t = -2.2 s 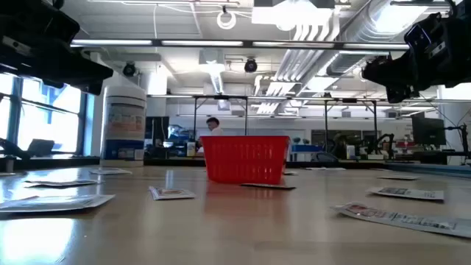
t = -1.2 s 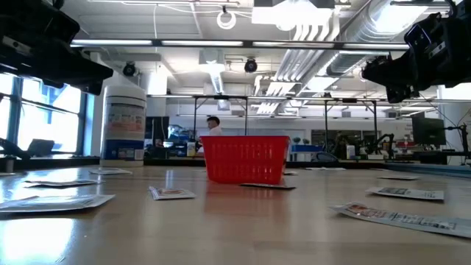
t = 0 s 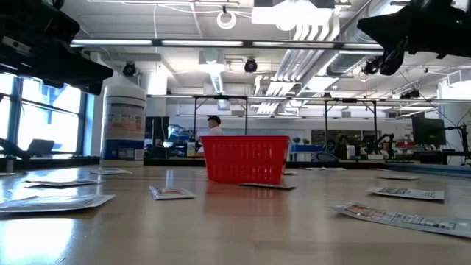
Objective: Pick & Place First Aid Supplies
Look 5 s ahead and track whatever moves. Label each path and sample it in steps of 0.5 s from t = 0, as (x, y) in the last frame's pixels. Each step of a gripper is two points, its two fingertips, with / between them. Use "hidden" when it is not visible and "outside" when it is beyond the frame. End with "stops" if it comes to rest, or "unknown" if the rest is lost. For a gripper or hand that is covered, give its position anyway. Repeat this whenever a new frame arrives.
robot's right gripper: (355, 24)/(355, 24) (340, 92)/(340, 92) (399, 149)/(403, 149) (404, 175)/(408, 174) (399, 177)/(405, 176) (408, 188)/(416, 186) (406, 190)/(411, 188) (406, 189)/(407, 189) (387, 171)/(387, 171) (425, 168)/(429, 166) (435, 175)/(447, 170)

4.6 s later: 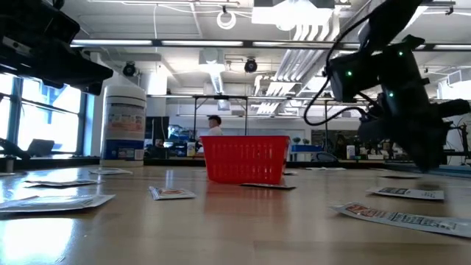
small flat first aid packet: (400, 175) (400, 175) (401, 173) (402, 172) (383, 162) (334, 140) (285, 118) (256, 134) (254, 164) (256, 173) (256, 173)
robot's right gripper: (431, 172)/(438, 168) (430, 171)/(441, 167) (415, 181)/(429, 182) (416, 182)/(427, 183) (423, 183)/(423, 183) (400, 155)/(400, 155) (318, 110)/(318, 110) (260, 141)/(260, 141) (266, 154)/(268, 153) (319, 84)/(322, 86) (407, 67)/(410, 70)

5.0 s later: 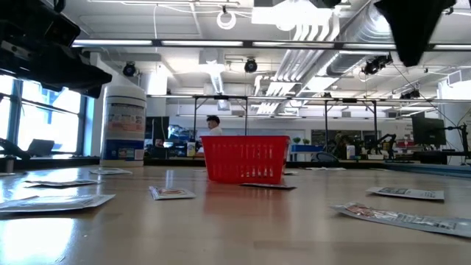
white packet with dark print: (406, 193) (406, 193) (406, 193) (421, 191) (436, 190) stops
robot's right gripper: (407, 67)/(410, 70) (433, 120)/(430, 120) outside/(470, 154) (454, 216)/(454, 215) (446, 171)/(445, 170) (404, 171)/(405, 169) (392, 178)/(405, 172) (392, 192)/(410, 183) (408, 184)/(425, 175) (388, 151)/(407, 146) (396, 191)/(418, 188)

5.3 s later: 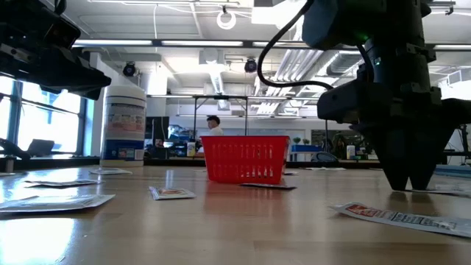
white packet with dark print: (438, 190) (441, 189) (382, 151) (280, 116) (250, 143) hidden hidden hidden hidden hidden hidden
robot's right gripper: (408, 209)/(427, 207) (421, 210)/(426, 210) (380, 156)/(380, 156) (237, 94)/(237, 94) (247, 155)/(248, 155) (247, 131)/(254, 133) (437, 63)/(447, 64) outside outside outside outside

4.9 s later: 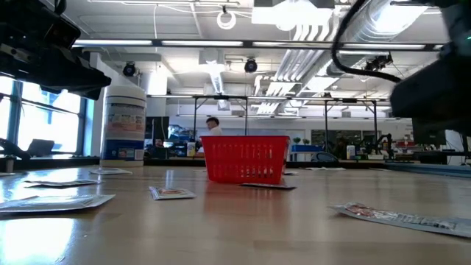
white first aid sachet: hidden (441, 190) (440, 190) (438, 189) (437, 188) (404, 169) (326, 141) (252, 136) hidden hidden hidden
red plastic basket: (245, 159) (245, 159) (245, 159) (245, 159) (245, 159) (245, 159) (245, 159) (245, 159) (250, 157) (254, 158) (255, 159)
robot's right gripper: outside (401, 188)/(422, 187) (411, 191)/(439, 190) (437, 191)/(449, 188) (441, 207)/(442, 202) (435, 198)/(435, 198) (289, 101)/(289, 101) (240, 130)/(240, 130) (263, 159)/(263, 159) (257, 164)/(262, 164) (277, 102)/(281, 100)

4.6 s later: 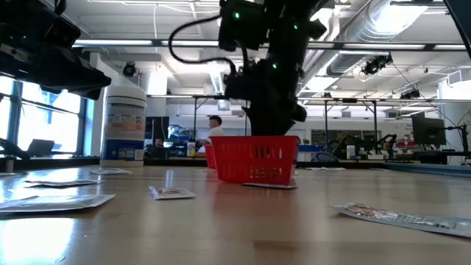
robot's right gripper: (255, 158)/(260, 158) (290, 98)/(294, 95) (297, 142)/(304, 142) (300, 163)/(307, 162) (307, 170)/(314, 170) (318, 177)/(321, 177) (314, 175)/(314, 175) (306, 162)/(306, 162) (305, 161)/(313, 161) (309, 172)/(317, 172) (314, 173)/(317, 173)

